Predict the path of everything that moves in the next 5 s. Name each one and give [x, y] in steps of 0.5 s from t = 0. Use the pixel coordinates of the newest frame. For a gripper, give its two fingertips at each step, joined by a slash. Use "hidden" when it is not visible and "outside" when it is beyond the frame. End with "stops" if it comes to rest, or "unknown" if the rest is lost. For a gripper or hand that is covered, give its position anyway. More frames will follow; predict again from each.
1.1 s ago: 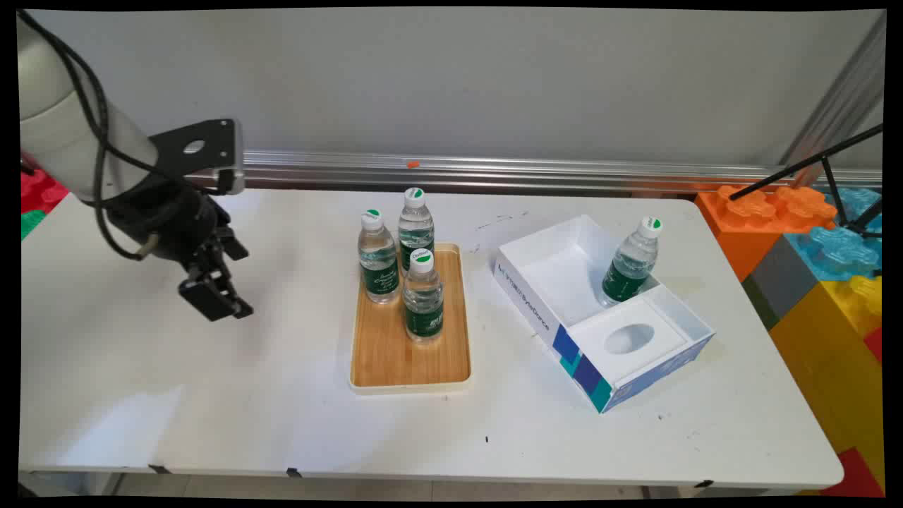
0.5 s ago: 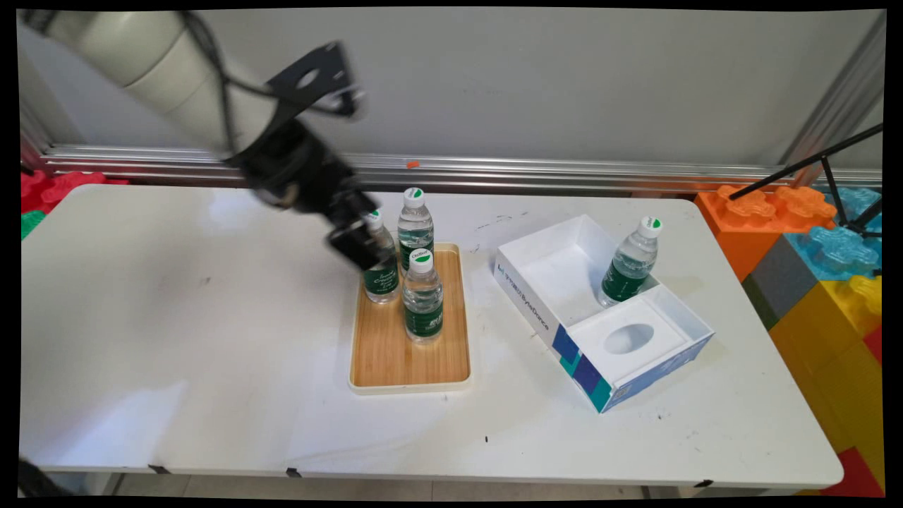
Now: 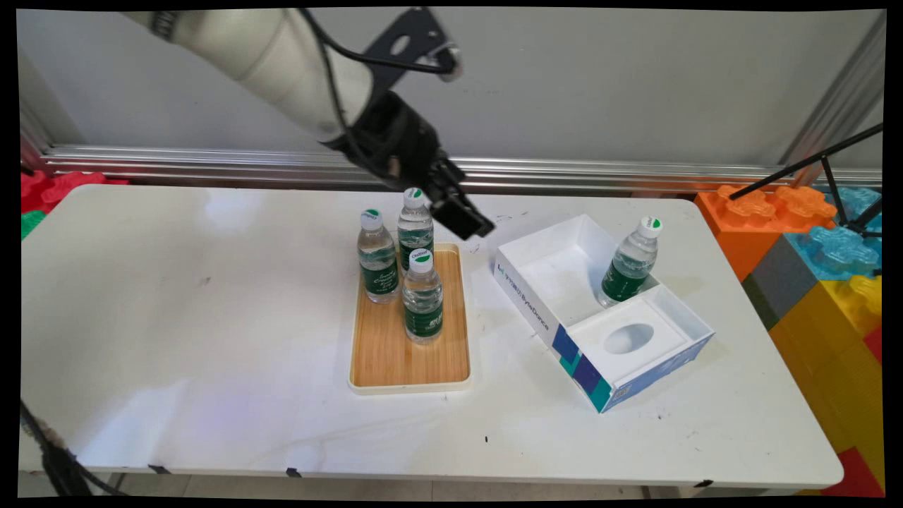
water bottle with green label: [631, 264] [631, 264] [631, 264] [631, 264] [631, 264] [631, 264] [629, 261] [634, 242] [642, 204] [558, 210] [444, 248]
black two-finger gripper: [490, 230]/[463, 178] [556, 250]/[527, 204] [611, 271]/[586, 230] [633, 278]/[607, 236] [655, 285]/[628, 243] [660, 286]/[633, 244] [657, 275]/[637, 248] [665, 254]/[644, 227] [680, 211]/[655, 185] [592, 222]/[570, 188] [469, 263]/[455, 222]

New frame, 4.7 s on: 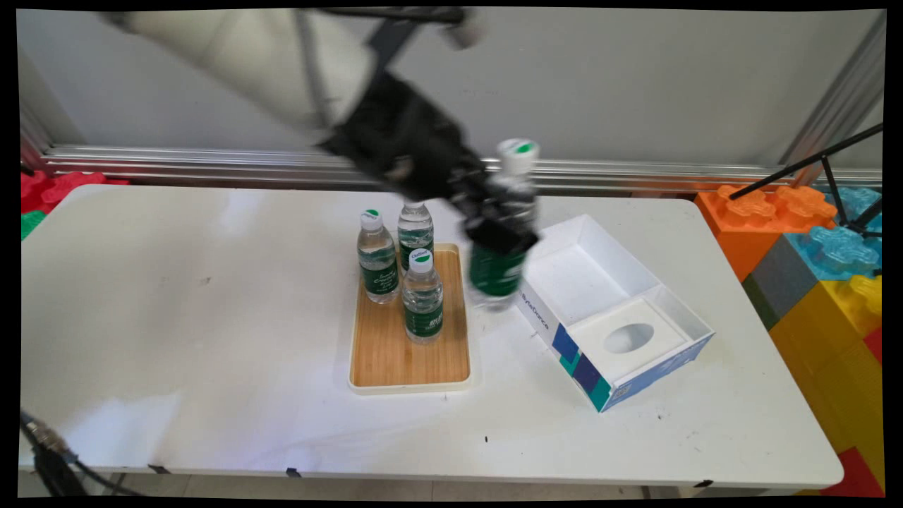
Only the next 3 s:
water bottle with green label: [504, 227] [391, 266] [360, 288] [359, 307] [363, 317] [369, 325] [372, 330]
black two-finger gripper: [532, 243]/[514, 203] [413, 280]/[403, 238] [375, 301]/[372, 261] [370, 318]/[371, 282] [372, 330]/[377, 294] [378, 338]/[386, 303] [381, 343]/[391, 309]

